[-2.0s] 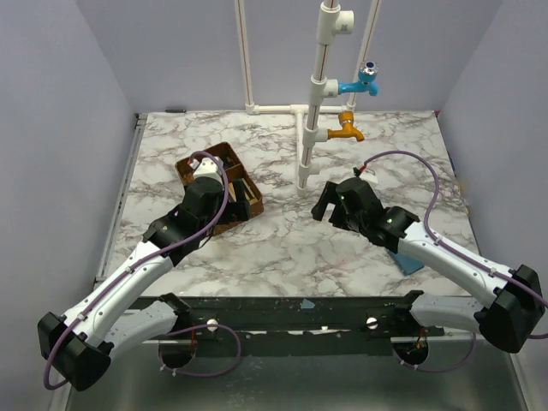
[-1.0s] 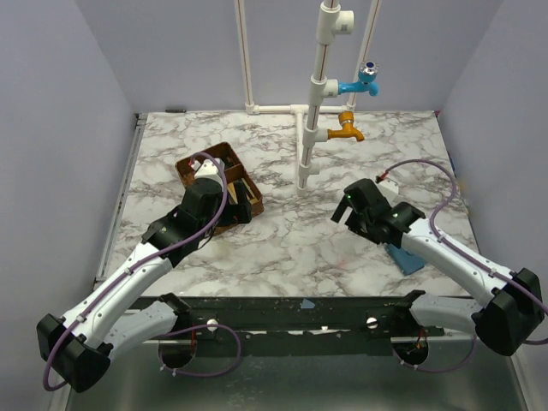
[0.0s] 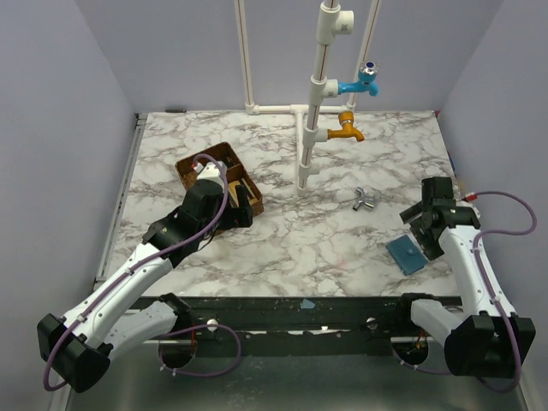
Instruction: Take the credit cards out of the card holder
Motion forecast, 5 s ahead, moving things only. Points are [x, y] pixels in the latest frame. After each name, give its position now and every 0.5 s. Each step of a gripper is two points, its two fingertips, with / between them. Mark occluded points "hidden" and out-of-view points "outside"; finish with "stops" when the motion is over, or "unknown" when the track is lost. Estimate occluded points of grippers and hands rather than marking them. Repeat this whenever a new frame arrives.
blue card holder: [406, 255] [406, 255] [401, 249] [390, 237] [382, 232] [383, 234] [381, 234] [377, 235] [359, 239] [331, 245] [304, 247]
robot's left gripper: [223, 212]/[253, 210] [226, 212]/[255, 211] [227, 212]/[256, 211] [230, 213]/[258, 212] [230, 214]/[259, 213] [231, 215]/[259, 214] [231, 214]/[260, 214] [232, 214]/[261, 213] [233, 215]/[262, 215] [234, 217]/[263, 215] [233, 227]/[261, 223]
robot's right gripper: [408, 224]/[426, 251] [416, 239]/[427, 267] [407, 238]/[417, 265] [380, 228]/[392, 252] [370, 235]/[386, 259] [374, 218]/[400, 233] [375, 215]/[400, 230] [367, 221]/[391, 235] [361, 227]/[382, 240] [311, 242]/[334, 247] [291, 242]/[317, 245]

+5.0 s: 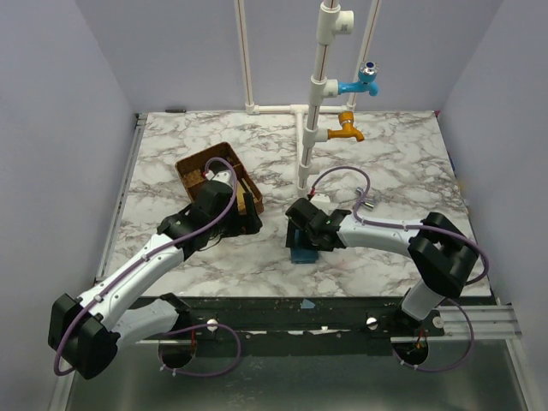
blue card holder: [304, 247] [304, 247] [304, 247] [304, 247] [301, 247] [293, 248] [293, 245] [291, 244] [289, 245] [294, 245] [300, 244]
robot's left gripper: [233, 226]/[261, 223] [237, 237]/[264, 233] [237, 239]/[263, 235] [238, 239]/[264, 235] [250, 243]/[270, 240] [262, 249]/[275, 247] [261, 248]/[277, 246] [260, 247]/[277, 245] [257, 245]/[275, 243] [257, 246]/[274, 244] [262, 246]/[275, 245]
robot's right gripper: [291, 242]/[317, 245] [296, 240]/[321, 240] [303, 241]/[316, 240] [307, 241]/[310, 241] [307, 243]/[307, 243] [305, 239]/[305, 239] [304, 232]/[304, 232] [302, 228]/[302, 228] [303, 227]/[303, 227] [316, 233]/[316, 233] [342, 252]/[342, 252]

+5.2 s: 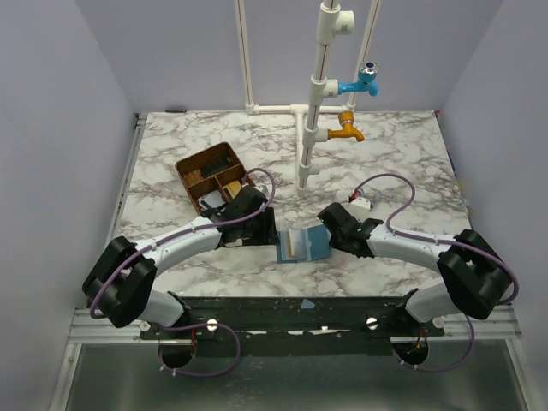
robot's left gripper: [266, 243]/[278, 242] [277, 240]/[281, 240] [290, 239]/[291, 239] [300, 239]/[301, 239] [308, 243]/[309, 243] [306, 242]/[309, 242] [305, 241]/[308, 241] [313, 245]/[315, 245] [310, 247]/[312, 247] [291, 238]/[294, 238] [285, 240]/[288, 240]
robot's right gripper: [339, 240]/[339, 240] [334, 234]/[334, 234] [334, 235]/[334, 235] [330, 244]/[342, 248] [326, 225]/[334, 228] [309, 232]/[311, 233] [311, 239]/[311, 239] [321, 245]/[321, 245] [320, 249]/[320, 249] [316, 245]/[317, 245] [306, 239]/[309, 241]

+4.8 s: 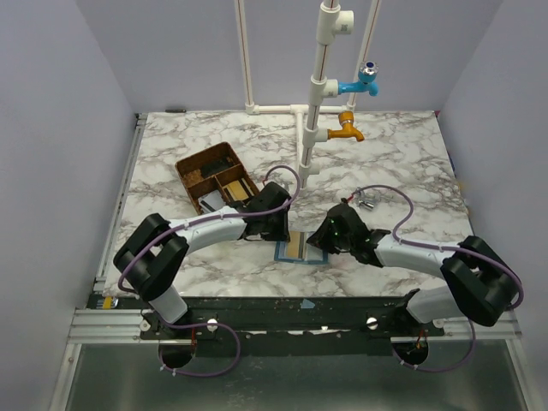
robot's left gripper: [286, 239]/[289, 239] [285, 241]/[288, 241] [289, 240]/[289, 240] [289, 240]/[289, 240] [288, 240]/[288, 240] [287, 241]/[287, 241] [287, 240]/[287, 240] [283, 242]/[283, 242] [278, 246]/[278, 246] [273, 253]/[274, 253] [285, 248]/[286, 248]
robot's right gripper: [309, 239]/[312, 241] [303, 240]/[306, 242] [306, 242]/[309, 244] [307, 243]/[309, 245] [310, 243]/[310, 244] [310, 243]/[311, 244] [310, 245]/[310, 245] [314, 245]/[314, 245] [311, 244]/[311, 244] [305, 248]/[305, 248] [302, 249]/[302, 249]

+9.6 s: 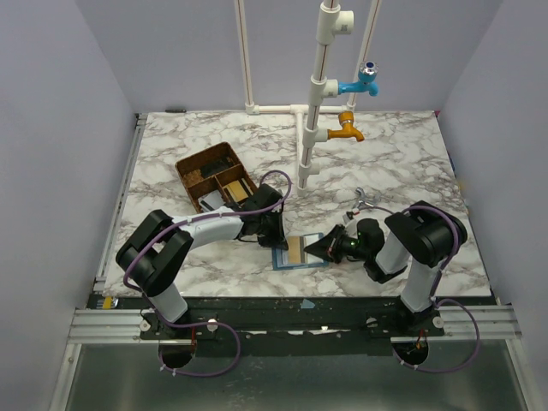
gold credit card: [296, 250] [302, 250] [307, 249] [310, 245] [314, 241] [311, 233] [307, 224] [303, 215] [290, 212] [277, 209] [263, 205]
robot's left gripper: [285, 248]/[285, 248] [284, 246]/[284, 246] [284, 245]/[284, 245] [284, 245]/[284, 245] [278, 244]/[279, 244] [276, 229]/[293, 228] [282, 226]/[297, 222] [292, 222]/[303, 216] [303, 214]/[303, 214] [281, 213]/[281, 213] [243, 184]/[243, 184]
robot's right gripper: [306, 249]/[306, 249] [311, 248]/[311, 248] [317, 247]/[317, 247] [323, 246]/[323, 246] [324, 239]/[324, 239] [319, 225]/[319, 225] [315, 215]/[315, 215] [313, 211]/[313, 211] [313, 210]/[314, 214] [318, 197]/[329, 210] [319, 202]/[335, 215]

